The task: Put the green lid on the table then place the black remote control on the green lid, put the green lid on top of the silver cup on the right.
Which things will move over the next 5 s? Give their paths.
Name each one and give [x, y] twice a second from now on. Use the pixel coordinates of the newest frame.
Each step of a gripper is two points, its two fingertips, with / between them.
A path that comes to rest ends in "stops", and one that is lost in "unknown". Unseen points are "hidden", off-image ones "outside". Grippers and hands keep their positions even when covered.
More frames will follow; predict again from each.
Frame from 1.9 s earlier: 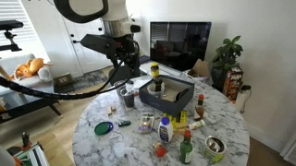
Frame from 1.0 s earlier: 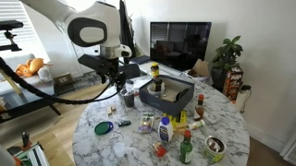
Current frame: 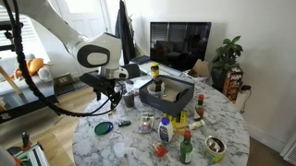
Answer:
green lid: [102, 128] [102, 128] [102, 128] [102, 128] [102, 128] [102, 128] [102, 128] [101, 128] [100, 125] [102, 120] [110, 115]
gripper: [112, 108]/[99, 101] [107, 123]/[95, 115] [103, 136]/[92, 125] [103, 138]/[95, 126] [102, 137]/[97, 129] [102, 137]/[98, 130] [101, 136]/[99, 131] [100, 135]/[99, 134] [99, 134]/[98, 134] [103, 124]/[103, 123] [113, 115]/[112, 115]

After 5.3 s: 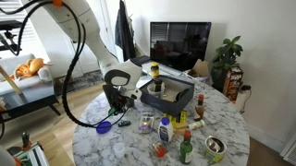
green lid: [115, 111] [119, 115] stops
black remote control: [124, 124] [124, 124] [124, 124] [124, 124] [124, 124] [125, 124] [125, 125] [125, 123] [123, 115] [121, 114] [120, 115]
gripper: [116, 115]/[116, 115] [118, 119]/[118, 119] [122, 121]/[120, 117] [122, 124]/[121, 114] [121, 126]/[121, 119] [121, 128]/[121, 120] [121, 128]/[121, 125] [121, 127]/[121, 124] [121, 118]/[120, 115] [119, 117]/[118, 114] [116, 118]/[115, 115]

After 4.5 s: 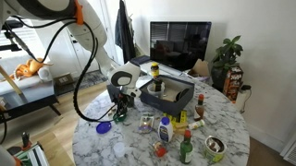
green lid: [120, 117] [120, 117] [120, 117] [120, 117] [120, 117] [120, 117] [120, 117] [119, 117] [119, 116] [116, 115] [110, 110]
black remote control: [121, 114] [120, 115] [120, 116] [120, 117] [120, 117] [120, 117] [120, 117] [119, 116] [119, 116] [116, 115] [110, 110]
gripper: [119, 116]/[118, 113] [116, 118]/[115, 115] [117, 119]/[115, 113] [121, 122]/[116, 113] [124, 124]/[119, 116] [124, 122]/[121, 118] [123, 122]/[121, 119] [122, 122]/[121, 120] [122, 121]/[122, 121] [121, 121]/[121, 121] [113, 118]/[113, 118]

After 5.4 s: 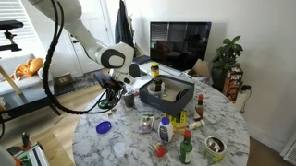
green lid: [105, 104] [111, 92] [118, 89] [124, 90] [126, 91] stops
black remote control: [105, 104] [111, 92] [118, 89] [124, 89] [126, 90] stops
gripper: [109, 109]/[108, 109] [114, 97]/[114, 96] [121, 94]/[120, 93] [128, 94]/[128, 94] [130, 94]/[130, 94] [130, 95]/[130, 95] [132, 95]/[132, 95] [132, 96]/[131, 94] [133, 97]/[131, 91] [133, 98]/[131, 92] [132, 88]/[129, 83]

